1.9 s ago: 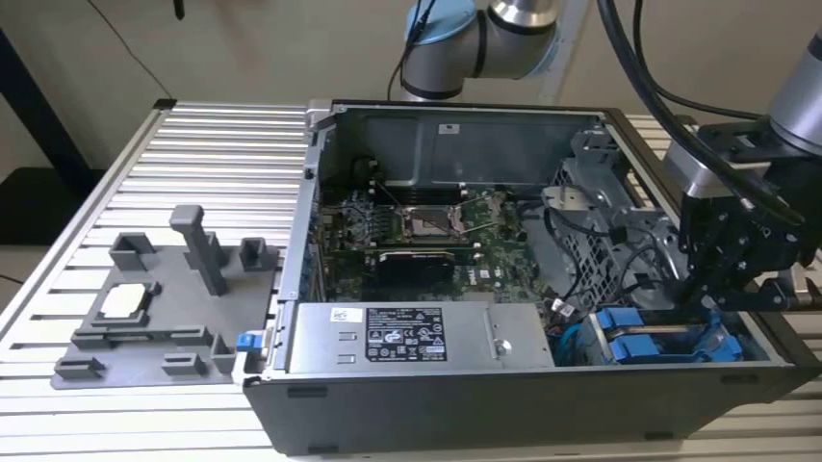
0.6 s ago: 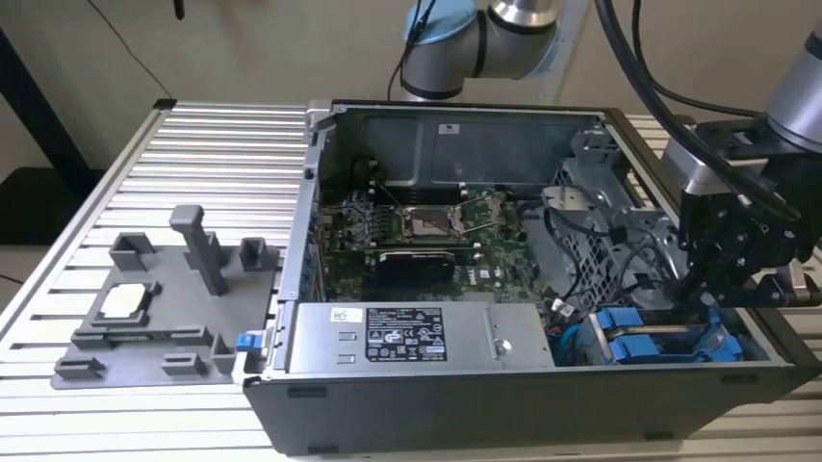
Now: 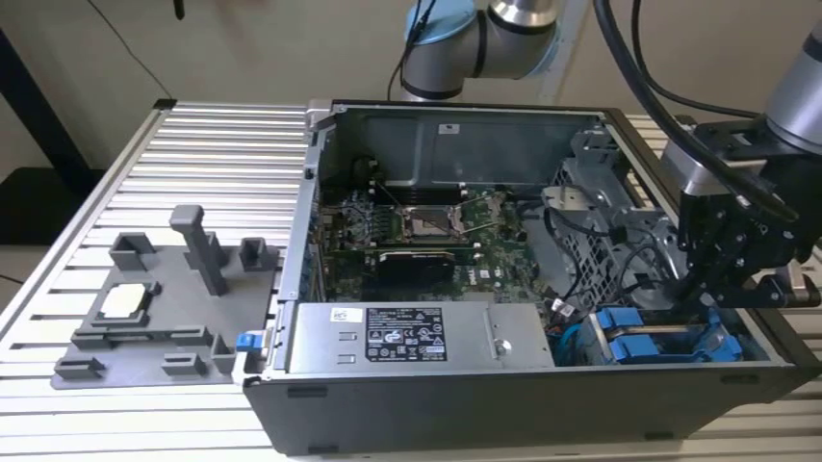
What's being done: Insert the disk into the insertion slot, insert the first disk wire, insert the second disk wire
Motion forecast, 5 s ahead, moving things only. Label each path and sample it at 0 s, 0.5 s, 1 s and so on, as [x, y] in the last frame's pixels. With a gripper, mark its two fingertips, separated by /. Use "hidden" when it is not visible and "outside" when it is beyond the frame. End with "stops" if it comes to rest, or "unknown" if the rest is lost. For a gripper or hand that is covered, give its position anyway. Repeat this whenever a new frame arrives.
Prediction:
gripper: [686, 303]/[692, 311] [685, 303]/[691, 311] [684, 305]/[689, 313] [683, 306]/[688, 314] [682, 306]/[688, 315] [682, 301]/[692, 316] [691, 291]/[701, 306] [705, 275]/[716, 291] [719, 259]/[732, 274] [723, 254]/[736, 269] [723, 252]/[735, 268]

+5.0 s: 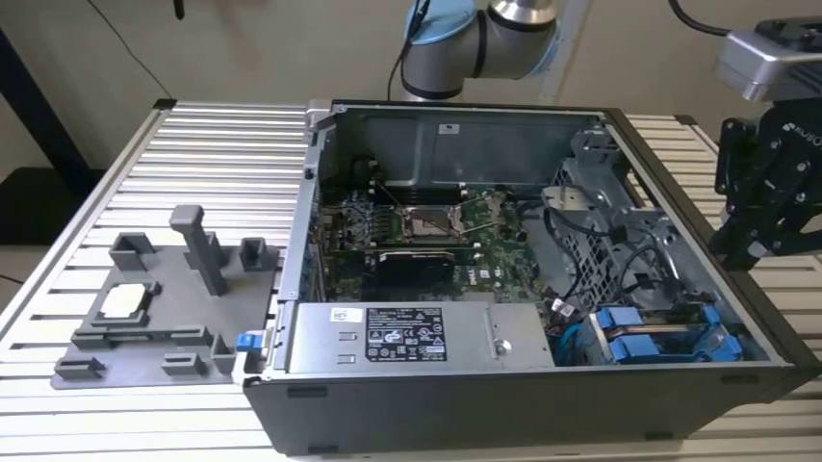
gripper: [723, 252]/[735, 268] [709, 236]/[721, 250] [696, 219]/[706, 232] [680, 215]/[690, 227] [658, 214]/[667, 227] [633, 214]/[642, 227] [621, 216]/[629, 228] [615, 219]/[623, 230] [610, 222]/[619, 233] [606, 225]/[615, 236] [607, 230]/[618, 241]

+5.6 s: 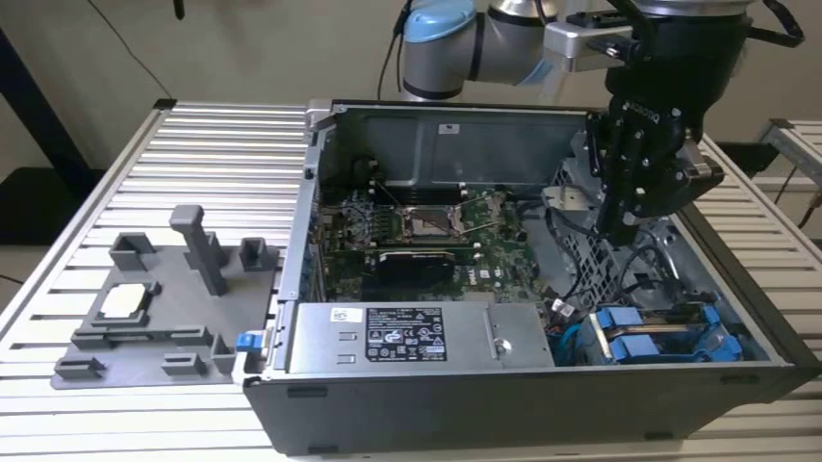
black disk cable with connector: [569, 230] [569, 230] [569, 230] [569, 230] [571, 230] [577, 232] [584, 235] [590, 238] [595, 241] [601, 243] [606, 245]
gripper: [608, 233]/[619, 243] [611, 235]/[616, 241] [612, 236]/[616, 240] [612, 236]/[616, 240] [613, 238]/[617, 242] [622, 249]/[626, 253] [630, 256]/[634, 261] [634, 260]/[638, 264] [643, 268]/[648, 273] [654, 277]/[659, 282] [667, 287]/[672, 293]

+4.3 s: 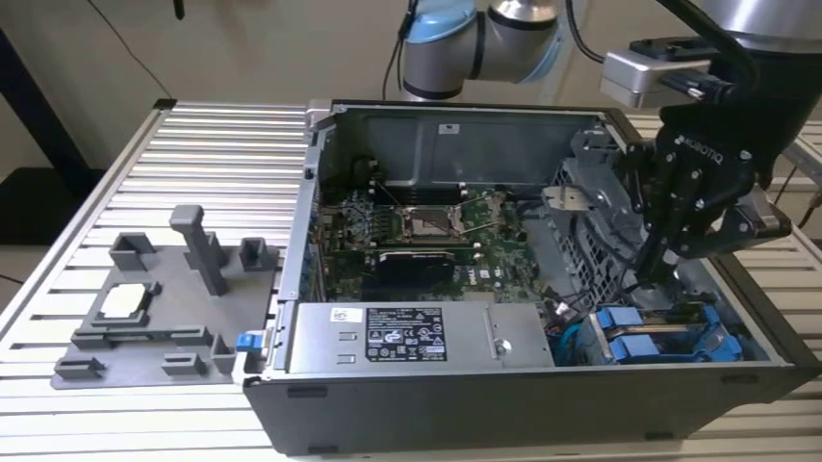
black disk cable with connector: [598, 243] [604, 244] [609, 246] [614, 248] [620, 250] [619, 248] [616, 245] stops
gripper: [649, 274]/[654, 279] [662, 283]/[667, 289] [676, 293]/[682, 299] [688, 300]/[694, 306] [688, 300]/[694, 306] [679, 288]/[684, 294] [671, 277]/[676, 282] [668, 273]/[672, 279] [664, 276]/[668, 282] [666, 277]/[670, 283] [671, 282]/[676, 288]

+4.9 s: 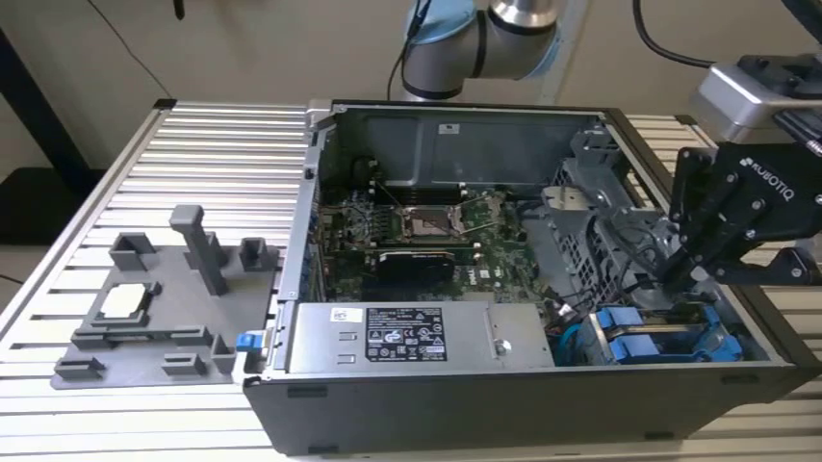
gripper: [670, 281]/[675, 287] [673, 285]/[678, 291] [677, 284]/[681, 291] [679, 281]/[683, 287] [677, 283]/[681, 290] [677, 283]/[681, 290] [676, 285]/[680, 291] [674, 288]/[678, 294] [673, 292]/[677, 298] [671, 297]/[675, 303] [668, 298]/[672, 305]

